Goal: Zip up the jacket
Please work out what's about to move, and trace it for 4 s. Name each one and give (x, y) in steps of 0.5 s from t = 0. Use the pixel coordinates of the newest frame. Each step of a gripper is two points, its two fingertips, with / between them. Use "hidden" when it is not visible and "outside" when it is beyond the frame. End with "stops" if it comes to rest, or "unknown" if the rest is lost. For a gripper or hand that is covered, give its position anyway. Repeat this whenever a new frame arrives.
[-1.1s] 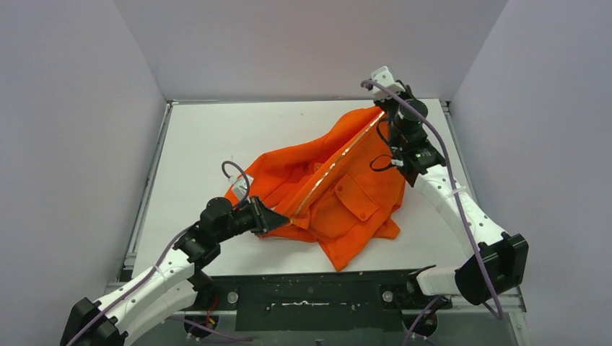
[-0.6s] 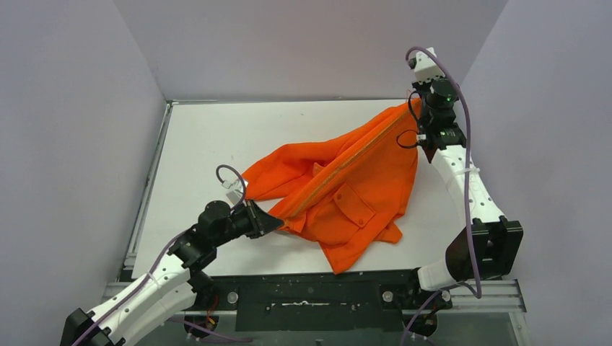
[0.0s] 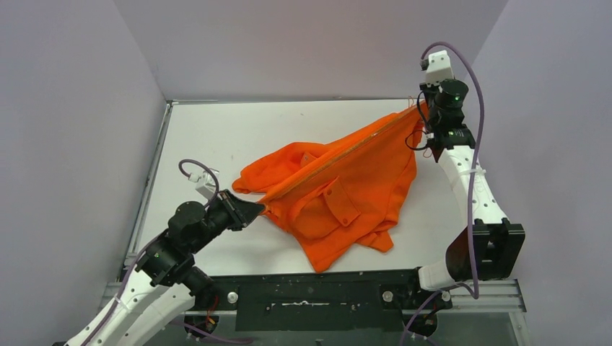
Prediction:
orange jacket: (339, 188) (337, 189) (330, 189) (304, 183) (299, 183) (303, 180) (321, 168) (332, 164) (333, 164)
robot's left gripper: (261, 205)/(262, 205) (267, 210)/(268, 210) (257, 172)/(259, 172) (230, 146)/(232, 145) (218, 160)/(231, 153) (220, 170)/(235, 164) (227, 175)/(242, 171) (225, 176)/(246, 171) (218, 166)/(243, 160)
robot's right gripper: (445, 88)/(448, 87) (415, 80)/(417, 79) (378, 67)/(380, 66) (344, 144)/(355, 141) (329, 187)/(343, 184) (327, 194)/(342, 192) (362, 168)/(378, 170) (372, 143)/(398, 147) (387, 151)/(418, 157)

